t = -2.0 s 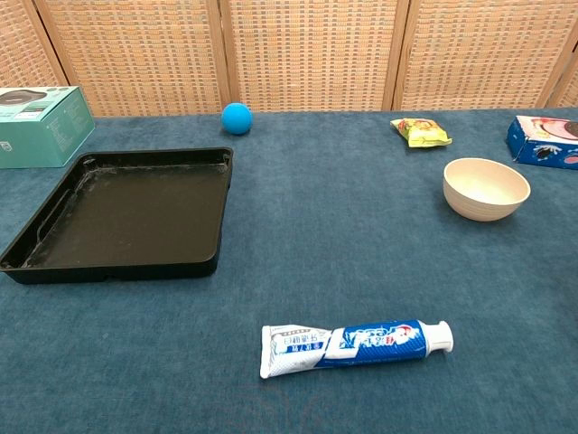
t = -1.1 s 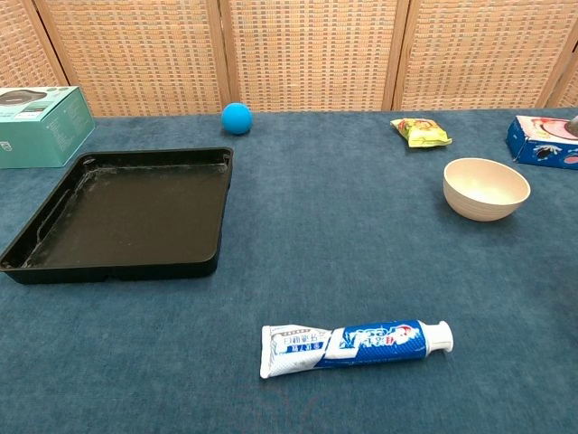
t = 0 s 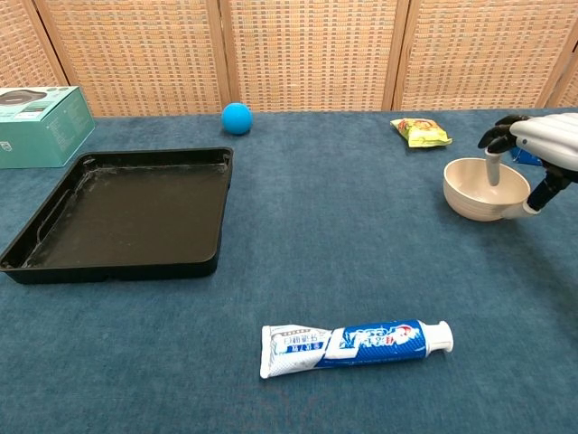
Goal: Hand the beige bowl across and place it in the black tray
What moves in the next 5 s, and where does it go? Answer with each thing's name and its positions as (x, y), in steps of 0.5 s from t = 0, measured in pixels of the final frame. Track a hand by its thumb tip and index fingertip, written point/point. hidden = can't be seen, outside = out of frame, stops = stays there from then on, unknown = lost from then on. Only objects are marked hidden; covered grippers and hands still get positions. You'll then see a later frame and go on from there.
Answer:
beige bowl: (486, 189) (486, 188) (483, 181) (468, 174) (432, 168) (349, 163) (309, 178) (301, 195) (293, 197) stops
right robot hand: (504, 214)/(494, 184) (500, 214)/(495, 191) (494, 204)/(493, 193) (480, 196)/(479, 185) (443, 189)/(442, 177) (359, 195)/(358, 180) (317, 212)/(316, 196) (321, 229)/(311, 208) (365, 213)/(318, 127) (511, 203)/(467, 98) outside

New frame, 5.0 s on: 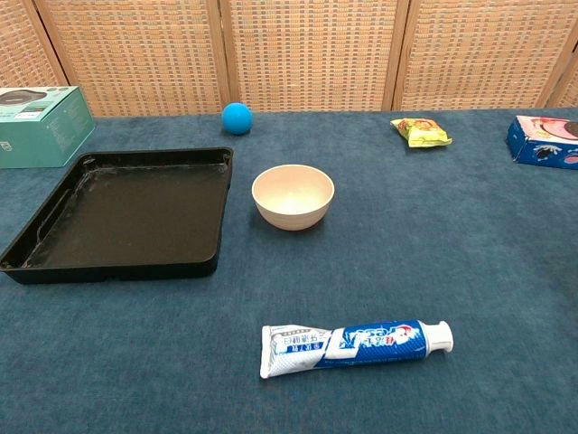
beige bowl: (293, 197) (293, 197) (293, 197) (293, 197) (293, 197) (292, 195) (278, 178) (219, 143) (145, 177) (134, 192) (131, 193)
left robot hand: outside outside (156, 177)/(182, 133) (229, 209)/(252, 177) (259, 220)/(273, 200) (264, 216)/(270, 205) (252, 207)/(257, 196) (196, 175)/(199, 165) (122, 210)/(123, 200) (110, 223)/(111, 213) (96, 215)/(117, 182)

